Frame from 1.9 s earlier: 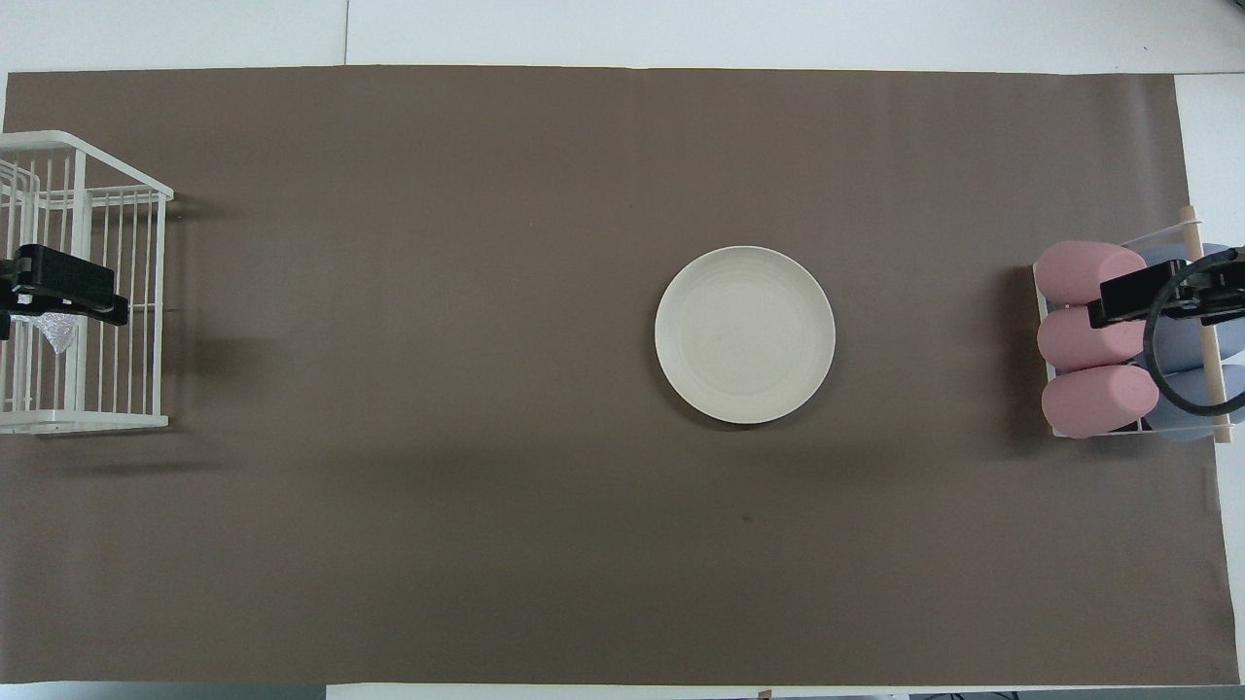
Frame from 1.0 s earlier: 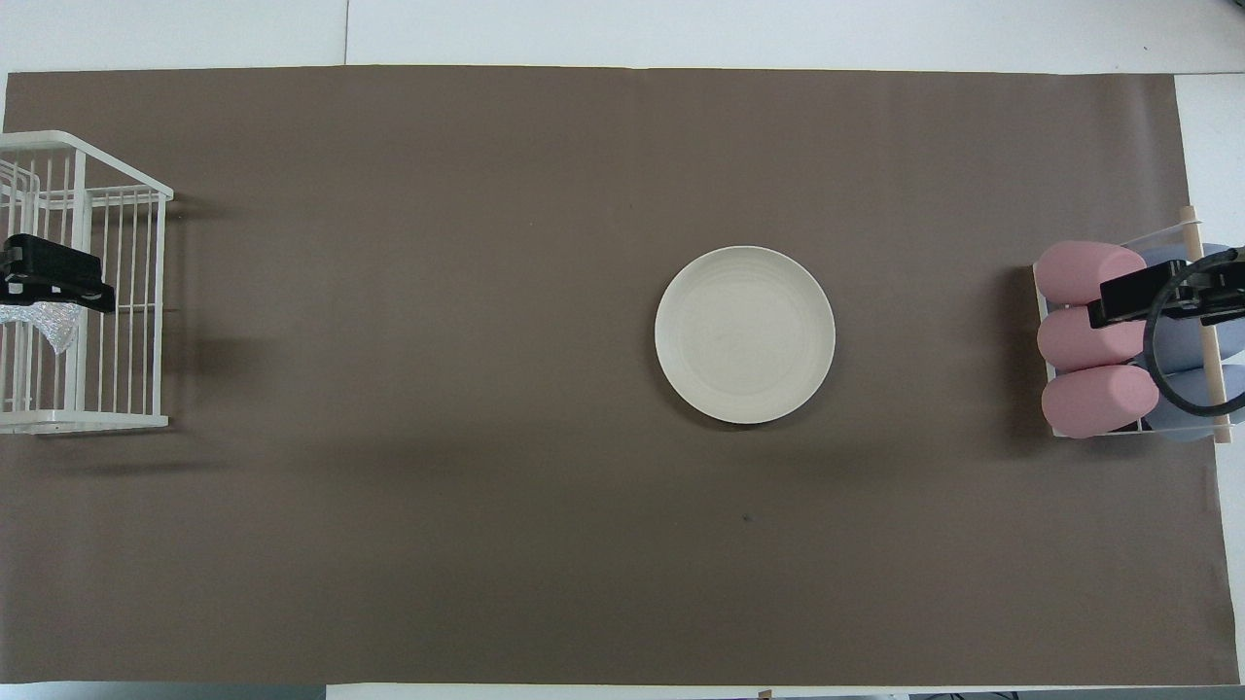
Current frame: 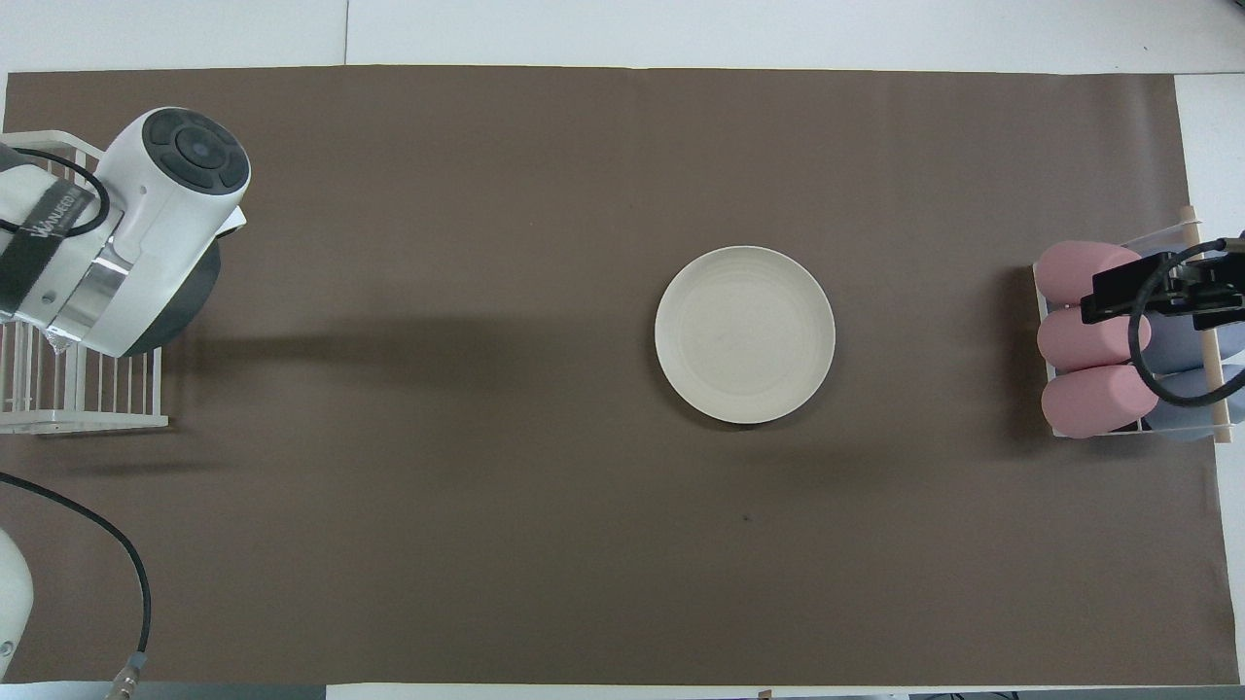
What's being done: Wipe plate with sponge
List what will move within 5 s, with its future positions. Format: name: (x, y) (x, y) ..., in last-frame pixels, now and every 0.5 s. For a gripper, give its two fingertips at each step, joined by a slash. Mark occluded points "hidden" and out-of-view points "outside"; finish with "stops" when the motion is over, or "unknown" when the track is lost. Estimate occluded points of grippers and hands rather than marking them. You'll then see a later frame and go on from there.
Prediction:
silver mesh sponge: (43, 321) (43, 321) (43, 321) (43, 321) (96, 322) (205, 315) (298, 320) (361, 374) (442, 430) (489, 473) (494, 498)
robot's left gripper: (128, 296)/(25, 267) (114, 304)/(12, 277) (102, 306)/(18, 287) (61, 300)/(55, 298) (99, 293)/(93, 293) (214, 297)/(209, 299) (261, 302)/(259, 306) (316, 362)/(315, 365) (393, 420)/(394, 421) (456, 465)/(456, 465) (470, 480)/(470, 481)
robot's right gripper: (1191, 314)/(1086, 308) (1112, 355)/(1023, 291) (1013, 388)/(955, 290) (931, 423)/(879, 318) (857, 449)/(819, 337) (815, 458)/(780, 344) (741, 477)/(717, 359) (718, 496)/(696, 379) (651, 507)/(634, 391) (571, 565)/(554, 453) (542, 577)/(524, 469)

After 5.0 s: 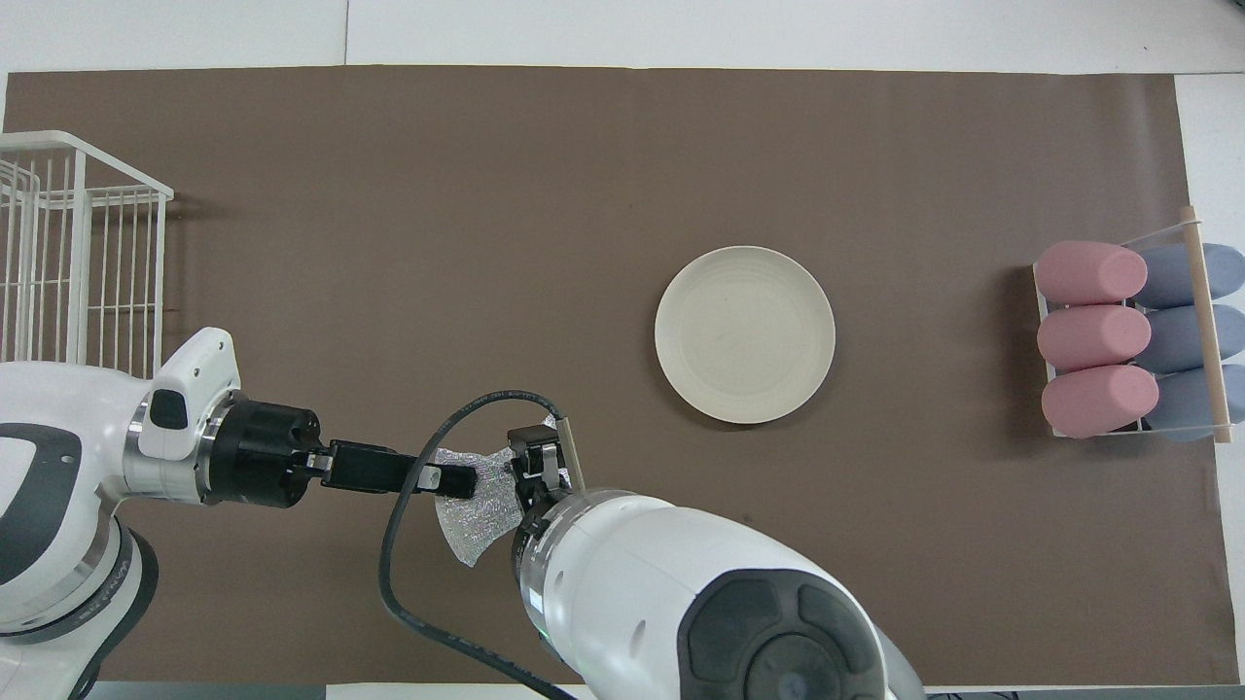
silver mesh sponge: (494, 498) (494, 498) (492, 501) (489, 504) (489, 510) (500, 510) (515, 504) (616, 438) (724, 382) (712, 386) (756, 362)
robot's left gripper: (470, 480)/(470, 480) (467, 480)/(468, 481) (466, 483)/(466, 483) (464, 486)/(465, 486) (465, 492)/(466, 492) (460, 498)/(465, 497) (439, 504)/(439, 500) (394, 502)/(374, 497) (370, 478)/(330, 479) (334, 454)/(270, 460) (311, 436)/(245, 448)
robot's right gripper: (542, 577)/(523, 469) (543, 571)/(526, 468) (527, 551)/(512, 444) (517, 534)/(504, 438) (506, 509)/(498, 476) (523, 497)/(520, 486) (545, 482)/(542, 471) (666, 379)/(662, 371) (727, 369)/(723, 363) (712, 368)/(709, 362) (772, 337)/(768, 332)

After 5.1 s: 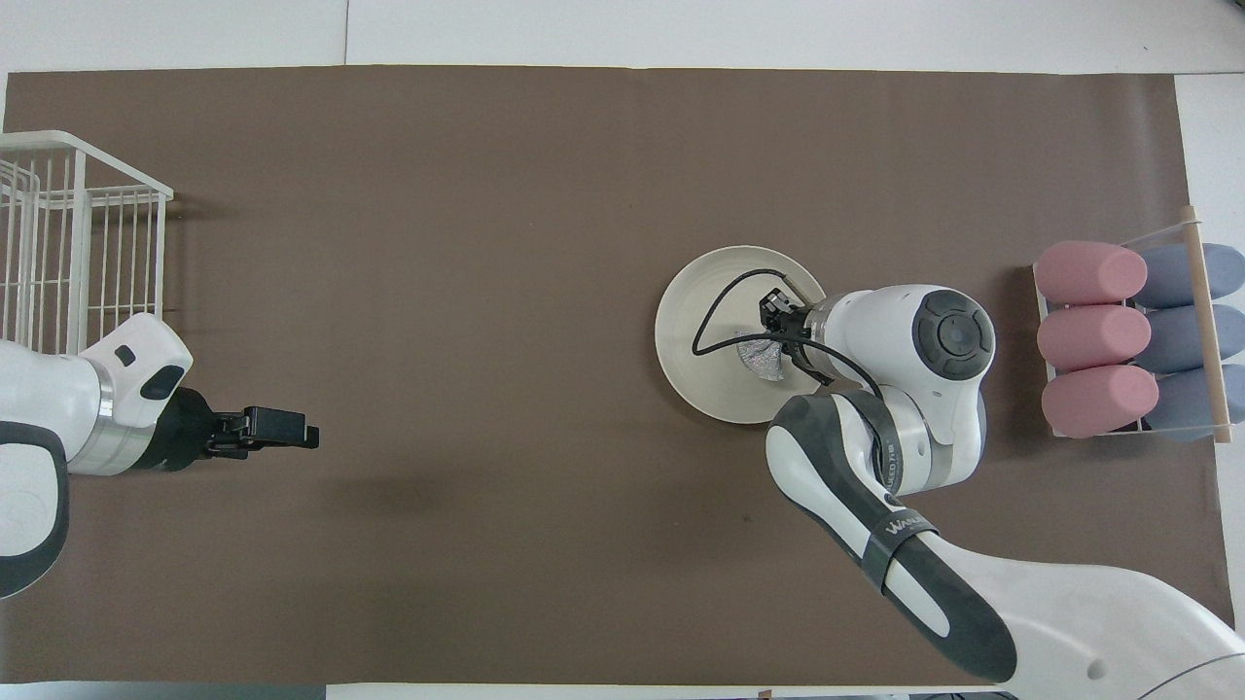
silver mesh sponge: (768, 356) (768, 356) (744, 361) (754, 355) (732, 362) (700, 374) (689, 377) (642, 414) (571, 465) stops
robot's left gripper: (311, 436)/(245, 447) (311, 435)/(245, 447) (311, 434)/(245, 446) (311, 433)/(244, 445) (310, 433)/(244, 445) (308, 427)/(241, 439) (332, 413)/(274, 435) (385, 365)/(367, 410) (453, 381)/(452, 430) (514, 435)/(504, 479) (509, 434)/(501, 485)
robot's right gripper: (780, 334)/(775, 329) (733, 355)/(729, 349) (715, 359)/(711, 353) (771, 331)/(767, 325) (735, 347)/(731, 341) (707, 356)/(703, 350) (692, 363)/(688, 356) (681, 411)/(676, 401) (605, 469)/(602, 457) (589, 478)/(586, 467) (589, 477)/(586, 466)

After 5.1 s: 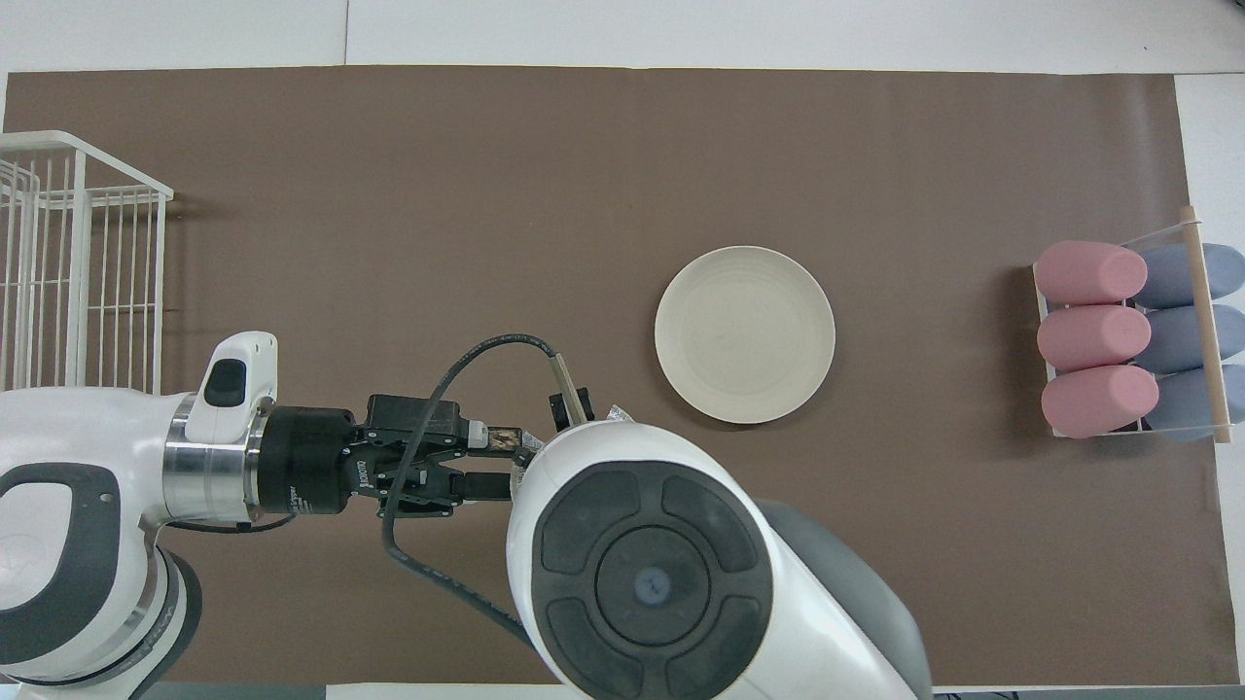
silver mesh sponge: (572, 463) (573, 460) (571, 463) (555, 467) (498, 468) (397, 451) (307, 431) (181, 428) hidden hidden hidden
robot's left gripper: (517, 439)/(508, 483) (536, 465)/(535, 468) (532, 464)/(531, 467) (516, 456)/(516, 459) (447, 465)/(446, 467) (365, 437)/(362, 439) (281, 417)/(277, 418) (163, 398)/(157, 399) (52, 341)/(46, 341) (76, 272)/(71, 271) (68, 267)/(64, 266)
robot's right gripper: (590, 477)/(586, 466) (591, 473)/(589, 462) (608, 488)/(589, 430) (711, 446)/(644, 362) (884, 381)/(786, 327) (1049, 308)/(941, 285) (1180, 293)/(1070, 289) (1202, 299)/(1092, 299) stops

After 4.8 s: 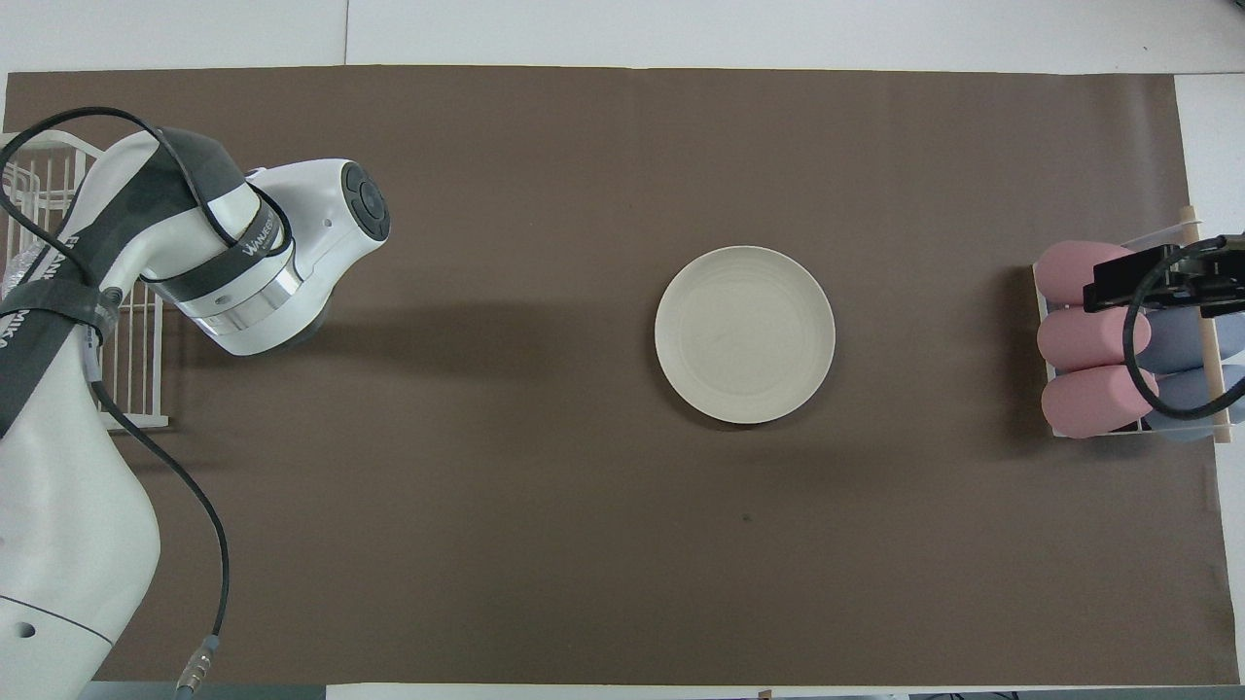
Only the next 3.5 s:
robot's left gripper: (70, 268)/(65, 267) (65, 268)/(61, 267) (96, 273)/(32, 258) (120, 275)/(24, 257) (109, 273)/outside (79, 340)/outside (119, 333)/(9, 361) (121, 324)/(13, 353)

